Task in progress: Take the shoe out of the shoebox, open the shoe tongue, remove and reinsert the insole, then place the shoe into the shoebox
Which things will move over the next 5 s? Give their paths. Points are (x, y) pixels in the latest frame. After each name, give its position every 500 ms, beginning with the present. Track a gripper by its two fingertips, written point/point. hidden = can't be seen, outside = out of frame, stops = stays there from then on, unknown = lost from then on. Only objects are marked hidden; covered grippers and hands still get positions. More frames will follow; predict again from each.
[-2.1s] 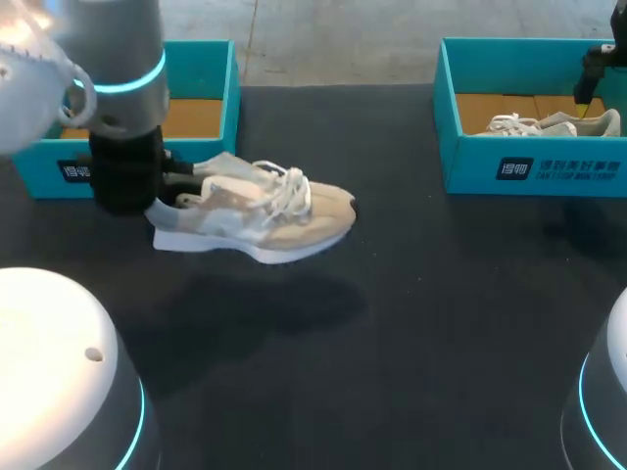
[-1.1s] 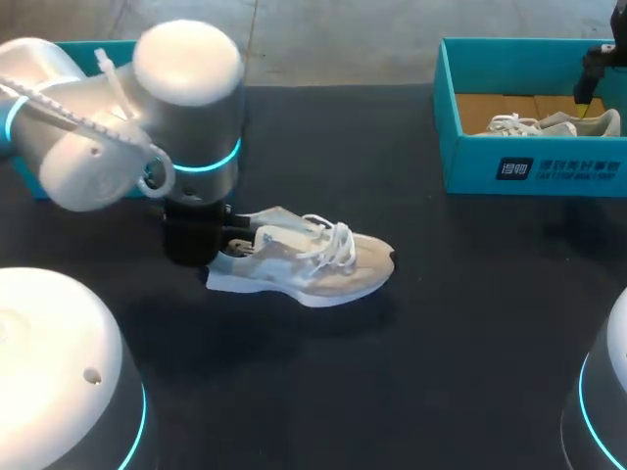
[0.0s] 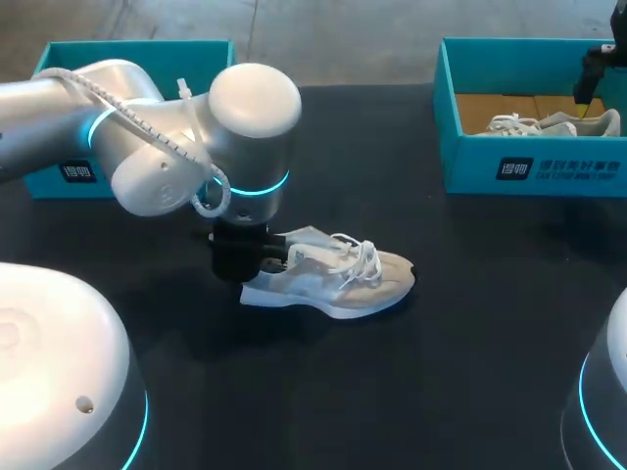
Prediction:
robot's left gripper: (238, 266)/(228, 265) (240, 276)/(230, 276) (249, 275)/(229, 275) (268, 252)/(217, 256) (254, 228)/(199, 235) (223, 206)/(168, 223) (199, 203)/(149, 238) (188, 205)/(140, 243) (184, 205)/(141, 248) (187, 217)/(164, 265) (195, 232)/(192, 274)

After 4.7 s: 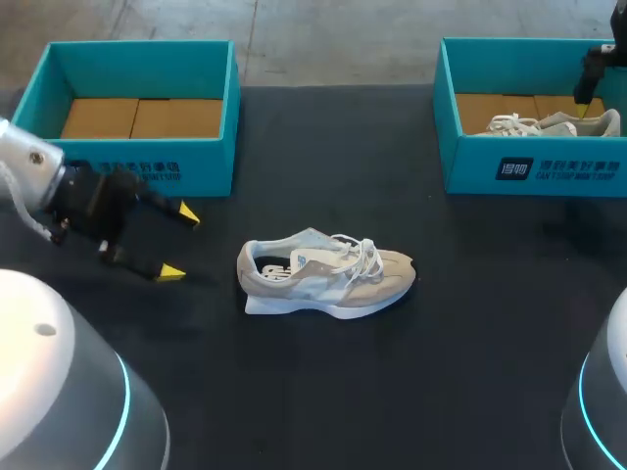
robot's left gripper: (193, 224)/(179, 271) (196, 243)/(195, 286) (202, 255)/(202, 299) (205, 252)/(205, 295) (209, 252)/(210, 295) (204, 256)/(206, 299) (207, 252)/(209, 293) (228, 251)/(228, 291) (244, 255)/(244, 296) (258, 257)/(259, 297) (271, 257)/(273, 297)

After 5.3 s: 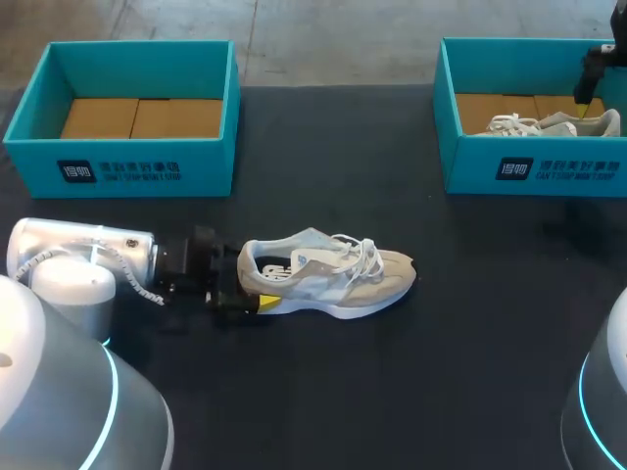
robot's right gripper: (582, 116)/outside (582, 116)/outside (582, 116)/outside (582, 116)/outside (582, 116)/outside (582, 116)/outside (523, 116)/(584, 120) (453, 137)/(513, 149) (422, 146)/(479, 163) (417, 153)/(474, 170) (355, 184)/(414, 198)

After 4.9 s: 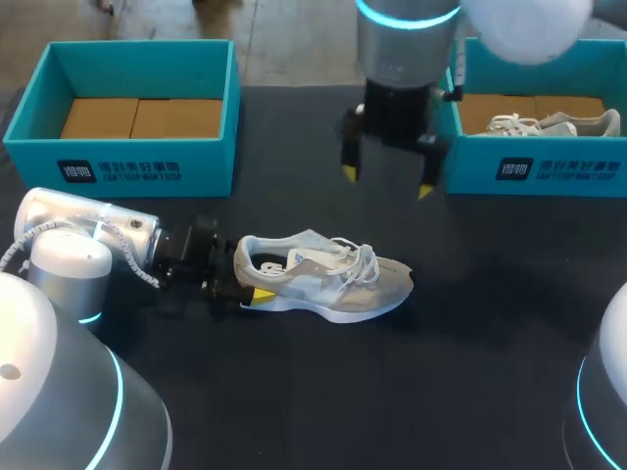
robot's right gripper: (364, 172)/(422, 187) (307, 215)/(364, 224) (267, 224)/(324, 228) (250, 243)/(305, 241) (260, 255)/(313, 249) (273, 256)/(323, 248) (280, 257)/(329, 246) (288, 263)/(335, 250) (294, 265)/(337, 250) (301, 265)/(341, 250) (314, 257)/(338, 248)

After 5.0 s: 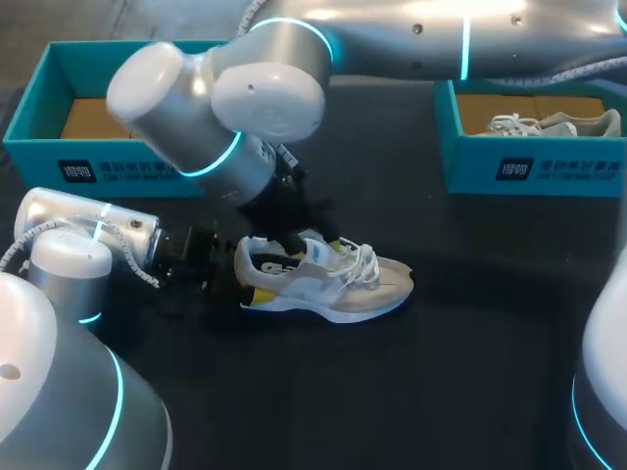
robot's right gripper: (314, 257)/(338, 248) (318, 258)/(338, 253) (324, 255)/(326, 255) (354, 253)/(356, 253) (391, 256)/(392, 256) (402, 258)/(405, 260) (372, 236)/(405, 257) (329, 212)/(381, 234) (301, 203)/(329, 207) (279, 208)/(279, 207) (278, 222)/(278, 222)

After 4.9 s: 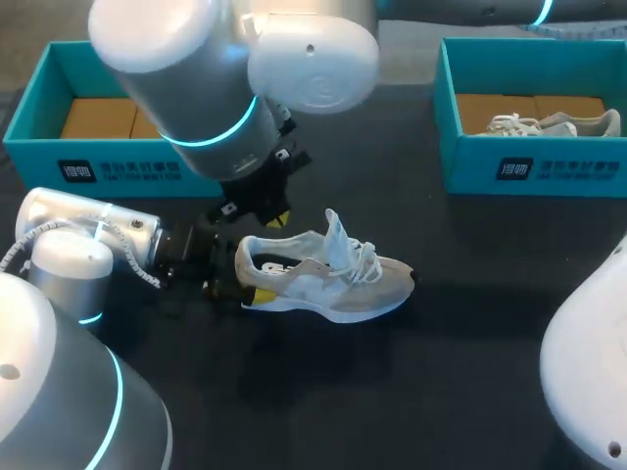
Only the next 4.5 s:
robot's right gripper: (281, 220)/(281, 220) (280, 221)/(280, 221) (287, 207)/(287, 207) (288, 217)/(288, 217) (284, 218)/(284, 218) (279, 235)/(279, 235) (288, 250)/(288, 250) (298, 264)/(298, 264) (309, 272)/(309, 272) (314, 276)/(314, 276)

